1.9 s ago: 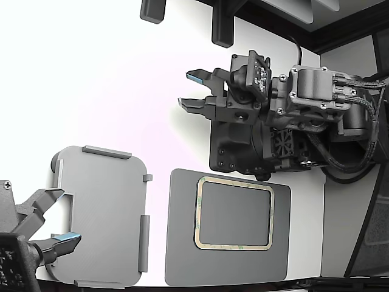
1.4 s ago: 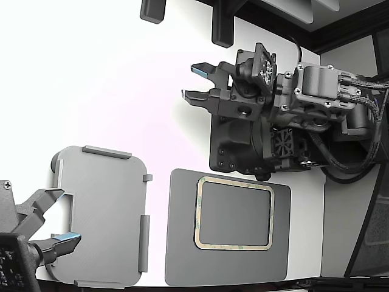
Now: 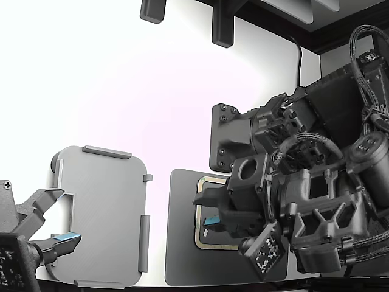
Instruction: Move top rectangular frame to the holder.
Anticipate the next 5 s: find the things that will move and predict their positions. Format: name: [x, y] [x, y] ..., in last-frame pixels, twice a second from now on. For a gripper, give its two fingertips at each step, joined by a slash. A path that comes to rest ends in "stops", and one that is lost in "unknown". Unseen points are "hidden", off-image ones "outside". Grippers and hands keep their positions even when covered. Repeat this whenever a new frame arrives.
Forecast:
tan rectangular frame: [235, 214] [235, 214] [235, 214] [235, 214] [235, 214] [235, 214] [235, 214] [237, 214] [239, 219] [239, 236] [224, 255]
right gripper: [204, 231]/[193, 203] [213, 242]/[198, 222] [212, 245]/[199, 233] [207, 238]/[195, 227] [206, 234]/[193, 225] [205, 231]/[192, 223] [204, 228]/[194, 223] [201, 224]/[197, 221] [203, 222]/[199, 220] [203, 224]/[199, 221] [189, 228]/[185, 224]

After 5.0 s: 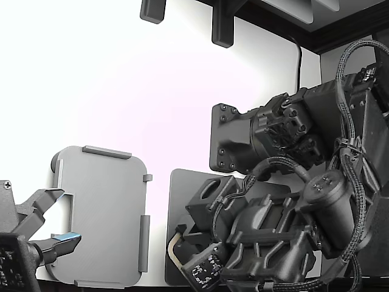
tan rectangular frame: [224, 255] [192, 249] [161, 243] [137, 233] [115, 222] [106, 218] [106, 217] stops
right gripper: [189, 228]/[185, 224] [174, 205]/[171, 201] [160, 182]/[157, 177] [140, 169]/[138, 164] [118, 159]/[117, 154] [109, 155]/[108, 150] [109, 155]/[108, 150] [107, 154]/[106, 150] [106, 154]/[105, 149] [106, 155]/[105, 148] [126, 130]/[122, 132]

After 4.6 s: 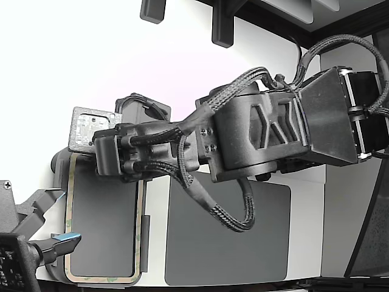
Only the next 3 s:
right gripper: [106, 156]/[105, 148] [130, 124]/[126, 128] [155, 92]/[147, 108] [179, 60]/[168, 89] [196, 67]/[187, 95] [195, 65]/[185, 92] [194, 63]/[184, 89]

